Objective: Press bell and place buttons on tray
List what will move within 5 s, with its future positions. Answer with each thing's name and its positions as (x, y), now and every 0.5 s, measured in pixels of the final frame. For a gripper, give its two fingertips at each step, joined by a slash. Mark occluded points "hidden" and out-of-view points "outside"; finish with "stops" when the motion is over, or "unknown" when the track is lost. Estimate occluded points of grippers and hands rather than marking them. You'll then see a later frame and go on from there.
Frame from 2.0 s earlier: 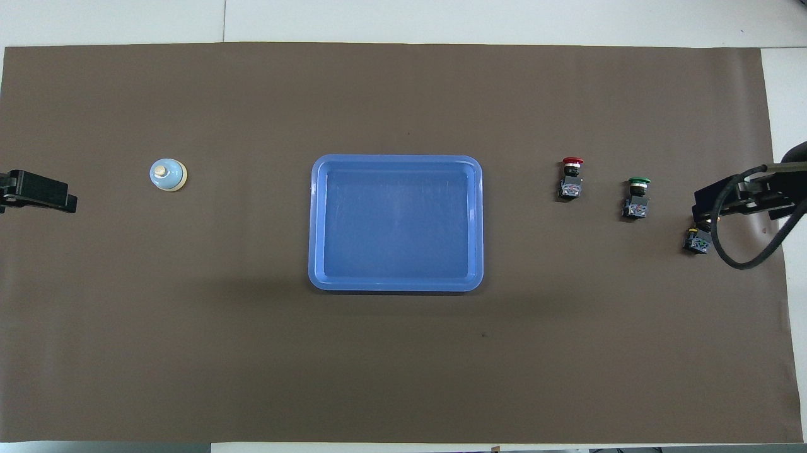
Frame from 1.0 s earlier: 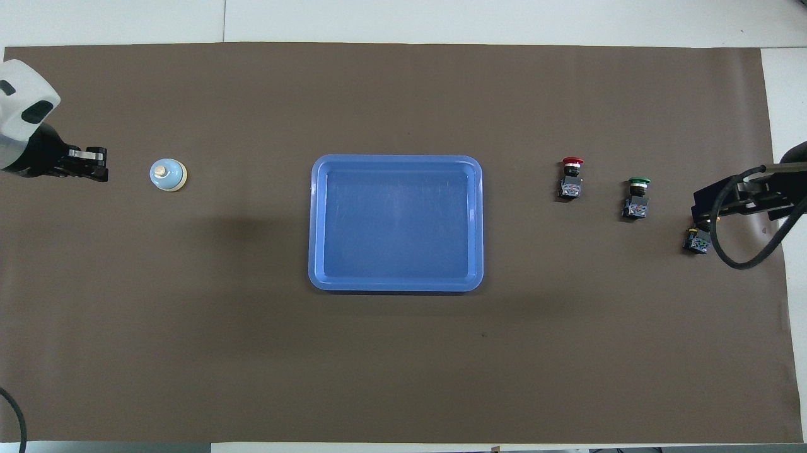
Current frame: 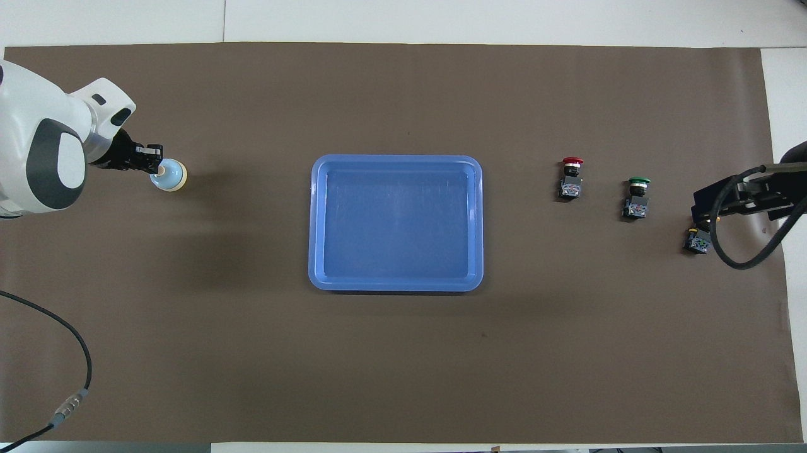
robot's left gripper: (149, 168)/(149, 168) (152, 169)/(152, 169) (113, 171)/(112, 171) (64, 198)/(24, 202) (82, 207)/(14, 212) (84, 217)/(17, 223) (75, 217)/(7, 224) stops
robot's right gripper: (770, 212)/(699, 214) (770, 212)/(699, 214) (770, 212)/(699, 214) (770, 212)/(699, 214) (770, 212)/(699, 214) (770, 212)/(699, 214) (752, 199)/(683, 202) (664, 205)/(606, 203) (603, 209)/(557, 204) (600, 201)/(556, 197) (596, 193)/(553, 189)

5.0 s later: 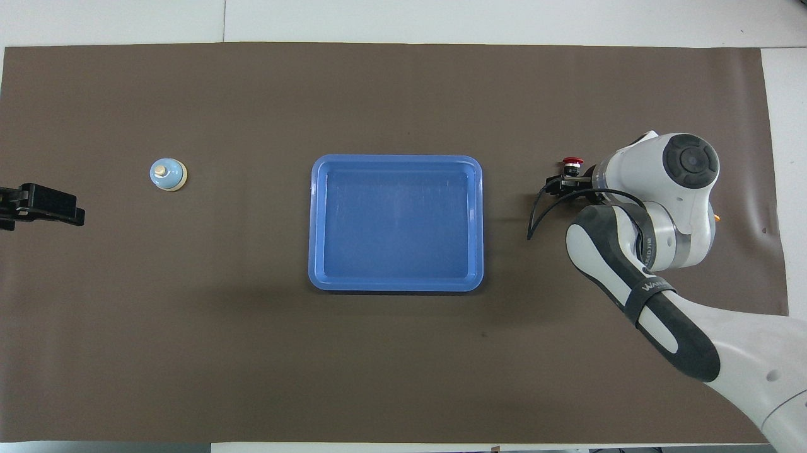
red push button: (571, 180) (571, 180) (560, 174) (520, 166) (479, 180) hidden hidden (450, 213) stops
robot's right gripper: (596, 193)/(554, 189) (587, 189)/(556, 186) (579, 182)/(561, 181) (546, 169)/(525, 167) (465, 202)/(445, 198) (457, 217)/(439, 211) (461, 221)/(437, 214) (503, 204)/(457, 187) (600, 180)/(549, 168) (665, 187)/(616, 180) (677, 208)/(632, 203)

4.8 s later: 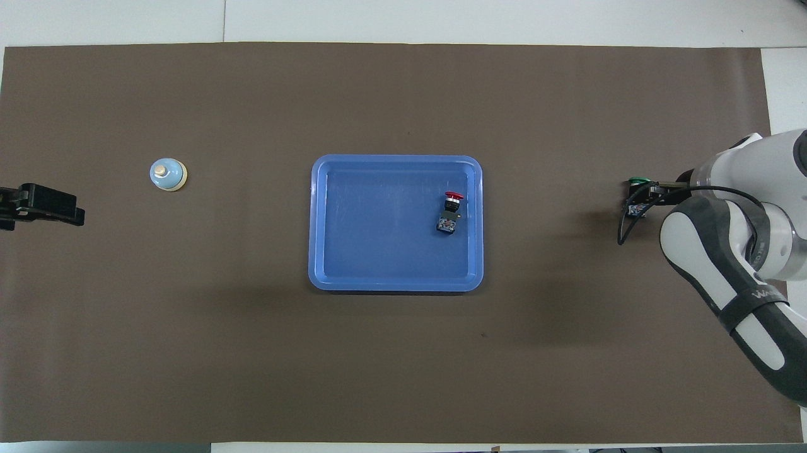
green push button: (637, 199) (637, 199) (637, 199) (628, 189) (577, 168) (491, 177) hidden hidden hidden (414, 204) (414, 204)
robot's right gripper: (680, 203)/(634, 198) (668, 212)/(623, 208) (656, 216)/(623, 214) (644, 210)/(625, 209) (597, 185)/(576, 183) (488, 200)/(468, 197) (421, 218)/(402, 213) (417, 219)/(400, 213) (431, 223)/(395, 211) (501, 188)/(454, 173) (627, 172)/(574, 164)

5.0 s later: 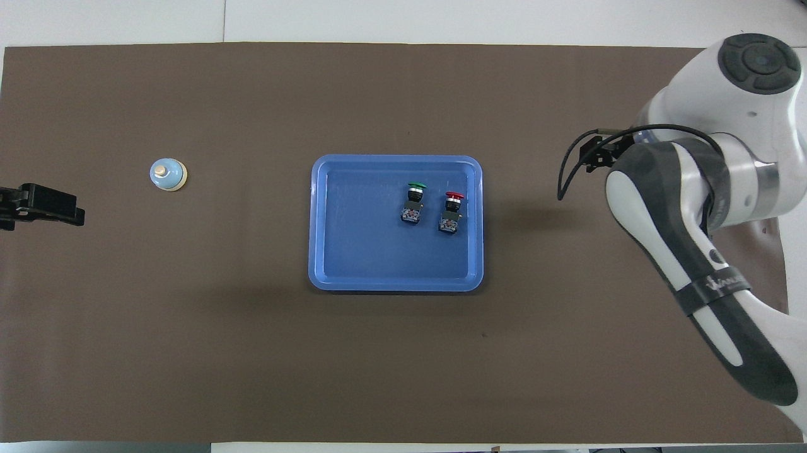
yellow push button: hidden (701, 234) (701, 234) (701, 234) (701, 234) (683, 216) (620, 195) (552, 187) hidden hidden hidden
robot's right gripper: (638, 172)/(585, 165) (723, 199)/(671, 192) (748, 234)/(701, 227) (732, 236)/(685, 230) (721, 238)/(682, 233) (694, 227)/(674, 226) (640, 191)/(618, 190) (521, 192)/(498, 189) (414, 215)/(393, 210) (387, 221)/(367, 217) (384, 235)/(364, 232)

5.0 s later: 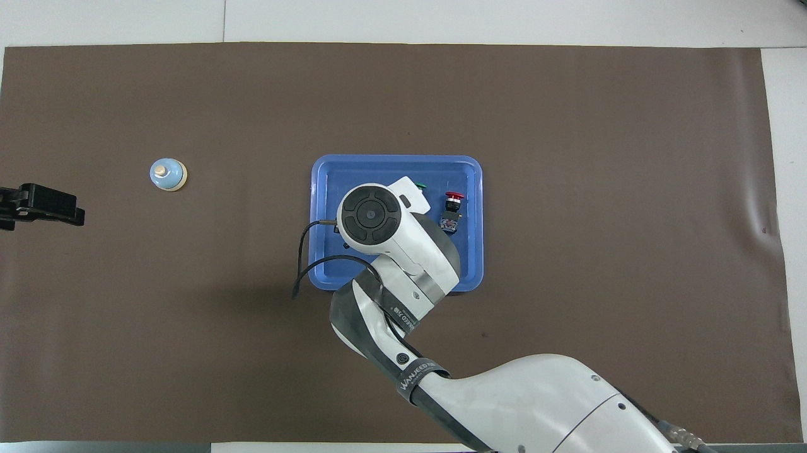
robot's left gripper: (75, 217)/(7, 224) (75, 217)/(7, 224) (75, 217)/(7, 224) (75, 217)/(7, 224) (75, 217)/(8, 224) (77, 217)/(9, 223) (77, 217)/(9, 223) (77, 217)/(9, 223) (77, 217)/(9, 223) (77, 218)/(10, 224) (90, 205)/(58, 208)
robot's right gripper: (383, 236)/(364, 233) (388, 241)/(351, 235) (431, 208)/(384, 194) (534, 168)/(482, 161) (649, 162)/(591, 163) (768, 203)/(698, 202) (785, 216)/(713, 214) (770, 208)/(700, 206) stops

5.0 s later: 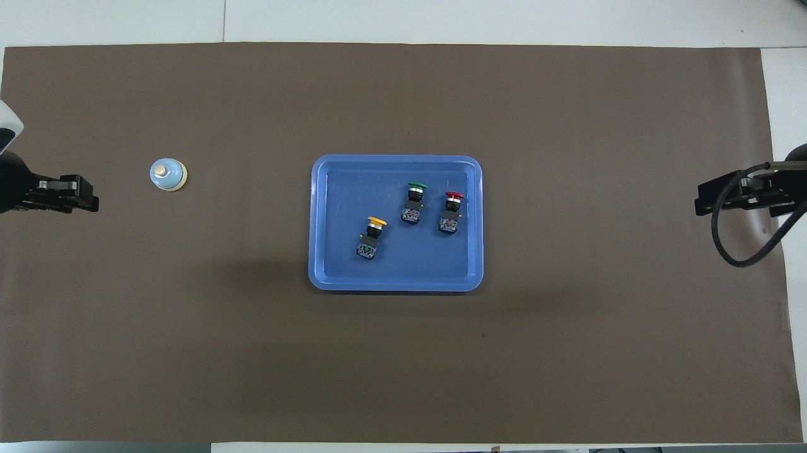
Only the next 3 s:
robot's left gripper: (92, 203)/(65, 205) (127, 174)/(127, 174) (149, 170)/(149, 170) (149, 167)/(148, 167) (154, 166)/(153, 166) (145, 164)/(145, 164) (89, 181)/(77, 182)

